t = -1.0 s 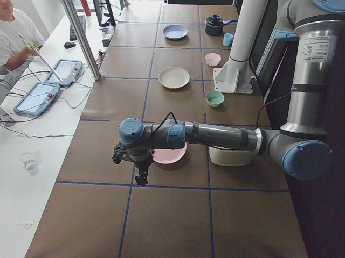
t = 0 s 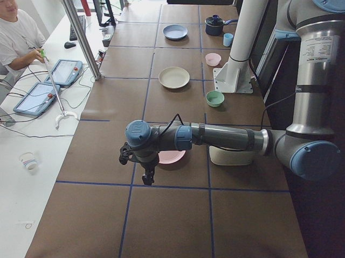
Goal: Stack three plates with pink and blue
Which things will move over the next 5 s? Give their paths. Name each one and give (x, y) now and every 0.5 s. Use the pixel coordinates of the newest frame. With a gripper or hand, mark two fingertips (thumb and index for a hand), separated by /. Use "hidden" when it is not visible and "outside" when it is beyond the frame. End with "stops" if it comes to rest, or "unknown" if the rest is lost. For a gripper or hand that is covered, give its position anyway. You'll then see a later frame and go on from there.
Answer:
pink plate: (169, 150) (168, 148) (167, 143) (164, 135) (161, 126) (164, 101) (170, 78) (172, 77) (174, 77) stops
hand on the left: (40, 52)/(44, 57) (37, 51)/(40, 54) (36, 51)/(38, 53) (36, 51)/(39, 54) (36, 52)/(39, 54) (36, 53)/(39, 56) (35, 53)/(39, 56) (34, 50)/(37, 53) (32, 48)/(36, 51) (31, 54)/(34, 56) (30, 62)/(33, 63)
robot's left gripper: (152, 181)/(157, 163) (153, 179)/(155, 161) (159, 173)/(159, 157) (163, 172)/(163, 159) (160, 159)/(160, 158) (155, 117)/(156, 116) (168, 88)/(168, 87) (172, 84)/(173, 82) (162, 85)/(163, 73) (158, 87)/(159, 74) (157, 87)/(159, 74)
robot's right gripper: (167, 3)/outside (168, 4)/outside (170, 7)/(167, 3) (170, 8)/(168, 4) (171, 9)/(168, 5) (171, 10)/(168, 6) (171, 11)/(168, 7) (171, 12)/(168, 8) (170, 21)/(169, 16) (173, 27)/(173, 23) (174, 27)/(174, 26)

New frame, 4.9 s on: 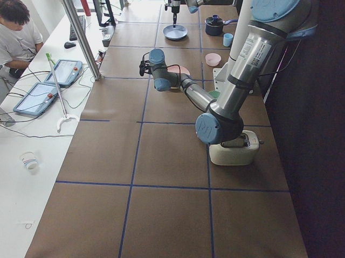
blue plate: (175, 32) (173, 34) (175, 48) (178, 63) (177, 69) (176, 73) (175, 74) stops
robot's left gripper: (158, 87)/(159, 74) (157, 86)/(158, 73) (156, 83)/(157, 70) (155, 83)/(156, 70) (155, 82)/(156, 69) (154, 85)/(155, 71) (146, 114)/(149, 101) (133, 153)/(141, 139) (135, 175)/(144, 158) (142, 176)/(148, 157) (144, 176)/(150, 158)
robot's right gripper: (174, 28)/(174, 25) (173, 28)/(173, 27) (171, 39)/(171, 39) (174, 58)/(174, 58) (176, 63)/(176, 63) (173, 62)/(174, 60) (162, 36)/(164, 34) (163, 11)/(162, 7) (169, 2)/outside stops

